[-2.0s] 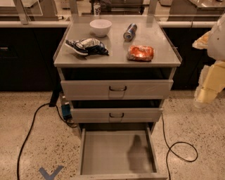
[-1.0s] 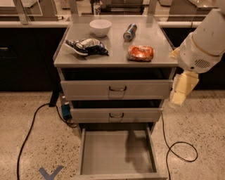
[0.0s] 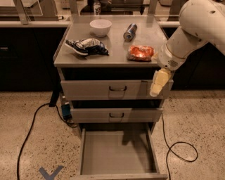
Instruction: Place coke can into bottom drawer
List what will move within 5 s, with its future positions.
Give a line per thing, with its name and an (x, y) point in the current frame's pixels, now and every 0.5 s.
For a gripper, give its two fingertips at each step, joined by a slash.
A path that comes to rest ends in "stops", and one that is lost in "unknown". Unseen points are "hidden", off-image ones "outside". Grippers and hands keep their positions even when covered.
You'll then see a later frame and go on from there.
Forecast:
red coke can: (141, 53) (141, 53) (141, 53) (141, 53) (141, 53) (141, 53) (141, 53) (145, 56) stops
robot gripper: (153, 95)/(152, 58) (151, 92)/(151, 54) (149, 84)/(151, 45) (146, 78)/(147, 40) (143, 72)/(143, 34) (138, 71)/(136, 37) (136, 70)/(133, 41) (133, 65)/(132, 49) (133, 62)/(131, 50) (133, 61)/(131, 50) (134, 59)/(131, 51)

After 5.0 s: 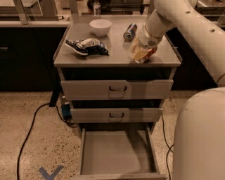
red coke can: (145, 54) (146, 54) (147, 54) (141, 57) stops
robot gripper: (134, 59)/(131, 51) (133, 60)/(131, 51) (134, 65)/(132, 49) (138, 72)/(135, 37) (139, 73)/(136, 37) (140, 73)/(137, 38) (140, 74)/(137, 40) (138, 73)/(135, 42) (137, 71)/(134, 44) (136, 69)/(134, 45) (135, 67)/(135, 45)

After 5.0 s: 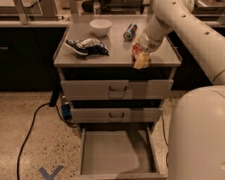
red coke can: (142, 56) (144, 54) (144, 54) (134, 68) (126, 82) (127, 94) (127, 106) (126, 115) (124, 125) (123, 137) (122, 149)
robot gripper: (135, 67)/(135, 45) (138, 67)/(137, 39) (138, 69)/(138, 37) (128, 82)/(129, 52) (121, 95)/(122, 66) (120, 106)/(124, 78) (118, 118)/(126, 90) (117, 127)/(125, 100) (115, 136)/(124, 110) (114, 148)/(124, 123) (112, 159)/(124, 135)

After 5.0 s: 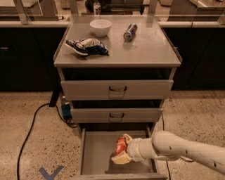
red coke can: (122, 149) (120, 153) (119, 153) (119, 154) (121, 156) (120, 156) (120, 154) (118, 149) (117, 148) stops
robot gripper: (112, 159)/(124, 135) (112, 163)/(123, 140) (111, 163)/(122, 141) (111, 162)/(122, 142) (114, 163)/(125, 145) (113, 162)/(125, 145) (112, 160)/(123, 144) (110, 155)/(123, 140) (109, 152)/(122, 140) stops

